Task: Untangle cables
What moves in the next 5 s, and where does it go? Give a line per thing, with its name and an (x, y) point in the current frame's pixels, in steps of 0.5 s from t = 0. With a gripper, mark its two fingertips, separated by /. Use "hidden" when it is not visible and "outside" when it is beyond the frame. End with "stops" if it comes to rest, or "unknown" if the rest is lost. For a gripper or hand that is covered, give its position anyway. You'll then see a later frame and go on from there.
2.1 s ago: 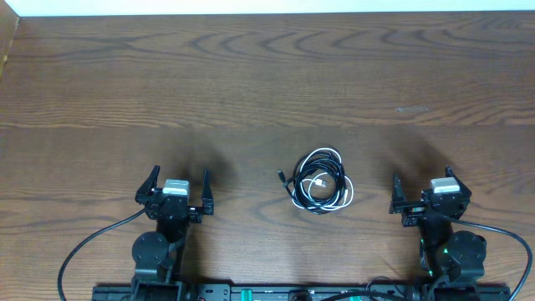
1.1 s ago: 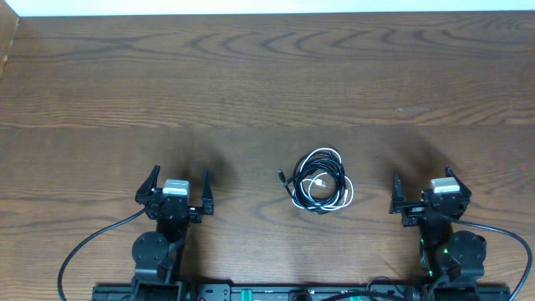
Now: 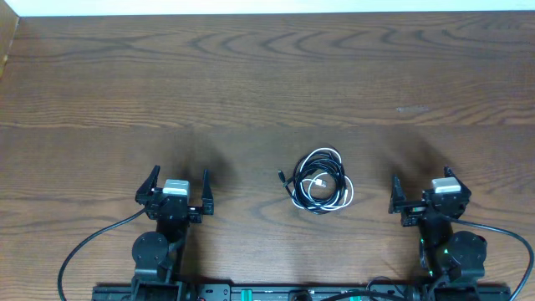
black cable: (318, 182) (318, 182) (318, 182) (318, 182) (318, 182) (318, 182) (318, 182) (313, 179) (302, 172) (293, 151) (292, 149)
white cable: (324, 185) (324, 185) (324, 185) (324, 185) (324, 185) (324, 184) (323, 184) (318, 182) (306, 177) (295, 163) (294, 163)
robot's left gripper: (159, 168)/(205, 172) (176, 169)/(216, 173) (195, 127)/(233, 141) (220, 154)/(251, 162) (210, 195)/(246, 196) (207, 188)/(244, 191) (207, 188)/(244, 191) (207, 188)/(244, 191) (209, 188)/(246, 191) (237, 175)/(266, 191) (238, 167)/(267, 186)
robot's right gripper: (394, 174)/(441, 169) (383, 175)/(425, 167) (376, 159)/(413, 141) (356, 161)/(387, 159) (353, 193)/(389, 209) (320, 189)/(339, 202) (318, 199)/(338, 211) (316, 194)/(326, 200) (306, 183)/(306, 183) (297, 118)/(297, 118) (362, 82)/(362, 82)

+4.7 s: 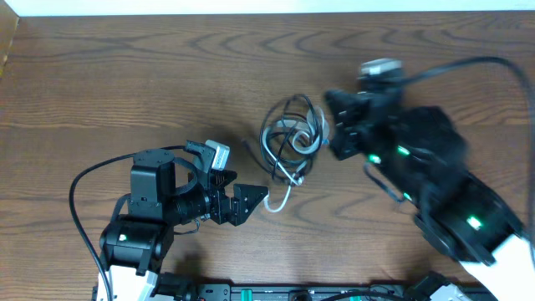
black cable: (291, 142) (293, 154) (294, 164) stops
white cable: (293, 153) (294, 170) (295, 184) (295, 184) (295, 184) (293, 182) stops
robot's left gripper: (237, 174)/(266, 191) (238, 167)/(267, 185) (230, 169)/(262, 184) (225, 171)/(258, 183) (223, 170)/(257, 182) (220, 171)/(254, 182) (214, 171)/(250, 181) (194, 165)/(234, 169) (148, 147)/(197, 147) (148, 151)/(197, 151) (150, 157)/(199, 156)
robot's right gripper: (331, 93)/(331, 93) (346, 102)/(356, 101) (310, 154)/(349, 146) (305, 178)/(327, 167) (306, 179)/(312, 177) (299, 165)/(299, 165) (397, 45)/(397, 45) (362, 133)/(386, 129) (310, 167)/(331, 160) (278, 201)/(303, 185) (264, 182)/(291, 163)

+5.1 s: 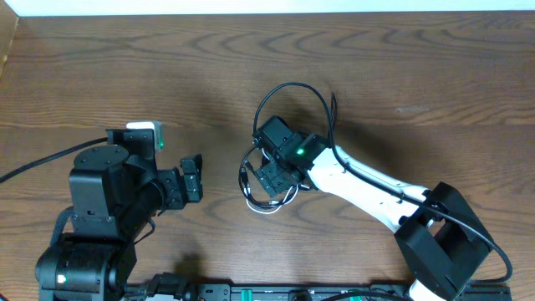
black cable: (292, 163) (292, 163) (270, 148) (326, 148) (320, 148) (292, 152) (320, 170) (272, 191) (305, 176) (311, 172) (310, 172)
white cable: (292, 180) (292, 180) (265, 136) (319, 97) (316, 92) (300, 103) (303, 126) (298, 142) (289, 185) (290, 190) (290, 190)
robot's left gripper: (150, 158)/(199, 158) (150, 158)/(199, 158) (150, 160)/(199, 160) (150, 160)/(199, 160) (192, 153)/(233, 169) (224, 118)/(257, 138) (244, 106)/(272, 134) (288, 125)/(303, 168) (276, 129)/(295, 169) (272, 109)/(294, 149) (204, 96)/(242, 126)
robot's right gripper: (265, 181)/(292, 163) (287, 180)/(288, 179) (276, 139)/(276, 139) (345, 59)/(345, 59) (325, 60)/(325, 60) (313, 72)/(313, 72) (300, 95)/(300, 95) (304, 113)/(304, 113) (318, 106)/(318, 106) (349, 125)/(354, 122) (319, 138)/(328, 135)

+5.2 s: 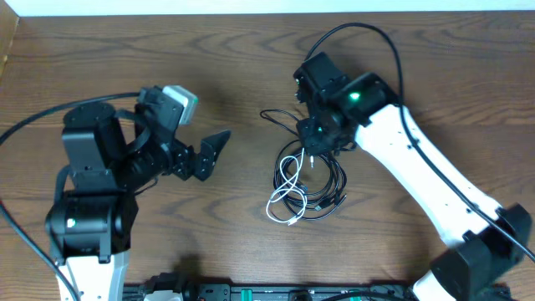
white cable: (290, 190) (290, 190) (289, 191) (291, 194) (297, 163) (316, 179) (322, 187) stops
robot's left gripper: (185, 106)/(227, 133) (178, 109)/(221, 134) (178, 110)/(221, 135) (178, 110)/(221, 135) (178, 110)/(221, 135) (179, 110)/(222, 135) (208, 116)/(243, 140) (210, 116)/(245, 141) (210, 116)/(245, 141) (205, 115)/(241, 139) (205, 115)/(241, 139)
robot's right gripper: (310, 145)/(319, 143) (273, 168)/(287, 163) (268, 176)/(281, 173) (280, 177)/(280, 177) (296, 130)/(296, 130) (419, 68)/(419, 68) (453, 103)/(453, 103) (337, 174)/(370, 161) (313, 224)/(335, 201) (305, 238)/(321, 217) (305, 220)/(305, 220)

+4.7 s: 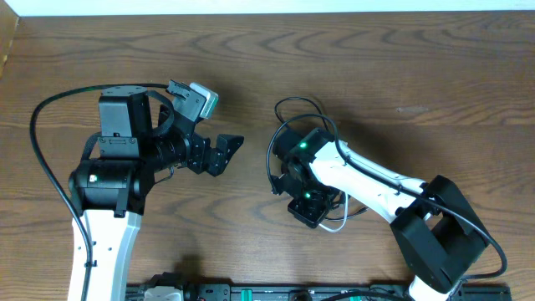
black cable: (318, 166) (318, 166) (318, 168) (316, 178) (317, 183) (319, 186) (318, 185) (320, 180) stops
white cable: (322, 187) (320, 184) (311, 159) (383, 143) (385, 148) (351, 166) (338, 179) (431, 159) (451, 171) (451, 176) (448, 179)
robot's left gripper: (205, 115)/(241, 139) (204, 114)/(241, 138) (204, 114)/(241, 138) (205, 115)/(241, 139) (205, 115)/(241, 139) (205, 117)/(241, 140) (205, 117)/(241, 141) (205, 118)/(241, 141) (211, 123)/(245, 147) (279, 177)/(290, 210) (309, 161)/(314, 197)
robot's right gripper: (309, 226)/(310, 225) (305, 214)/(305, 214) (301, 124)/(301, 124) (395, 76)/(395, 76) (498, 91)/(498, 91) (353, 118)/(353, 118) (328, 136)/(328, 136) (499, 109)/(499, 109) outside outside outside

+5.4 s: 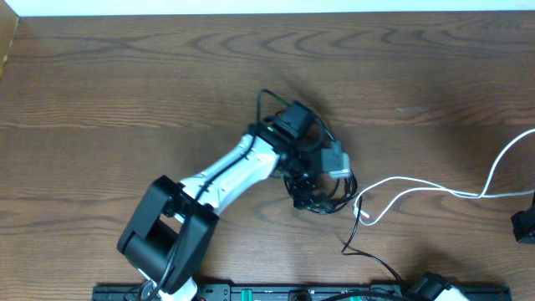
black cable: (322, 180) (324, 181) (314, 168) (305, 154) (293, 145) (291, 152) (287, 162) (283, 168) (282, 172) stops
white cable: (448, 181) (447, 184) (441, 178) (435, 172) (473, 188) (471, 172) (443, 122) (494, 122) (527, 128) hidden hidden
robot's left gripper: (331, 171)/(331, 208) (359, 196)/(352, 236) (358, 219)/(357, 220) (320, 178)/(320, 180) (271, 142)/(272, 143) (277, 147)/(278, 148) (272, 159)/(273, 160) (268, 166)/(269, 167) (265, 176)/(266, 177) stops
robot's right gripper: outside outside outside outside outside outside (520, 55)/(520, 55) outside outside outside outside

